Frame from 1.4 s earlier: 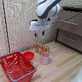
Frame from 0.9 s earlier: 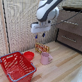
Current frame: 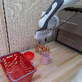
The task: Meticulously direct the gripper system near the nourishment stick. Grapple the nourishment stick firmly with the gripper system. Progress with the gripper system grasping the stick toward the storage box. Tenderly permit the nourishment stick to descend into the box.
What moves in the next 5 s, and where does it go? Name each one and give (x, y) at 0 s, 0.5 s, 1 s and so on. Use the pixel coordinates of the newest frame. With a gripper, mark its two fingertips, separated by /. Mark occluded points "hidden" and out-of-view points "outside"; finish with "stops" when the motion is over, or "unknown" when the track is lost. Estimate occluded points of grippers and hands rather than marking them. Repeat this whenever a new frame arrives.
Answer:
yellow and red snack box: (42, 49) (42, 49) (42, 49) (42, 49) (43, 49) (43, 45) (45, 37) (45, 29) (42, 26) (35, 29) (27, 36)
gripper: (46, 41)/(40, 43) (45, 45)/(40, 47) (45, 48)/(40, 50) (45, 48)/(40, 50) (44, 48)/(41, 49) (44, 43)/(42, 44) (45, 34)/(44, 35) (46, 27)/(44, 27) (42, 24)/(40, 24) (35, 27)/(33, 27) (27, 33)/(25, 33)

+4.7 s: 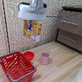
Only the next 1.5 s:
yellow and red snack box: (33, 30) (23, 40) (18, 49) (15, 55)
gripper: (32, 28)/(30, 28) (23, 36)/(21, 36) (16, 46)/(14, 46) (15, 52)/(12, 52)

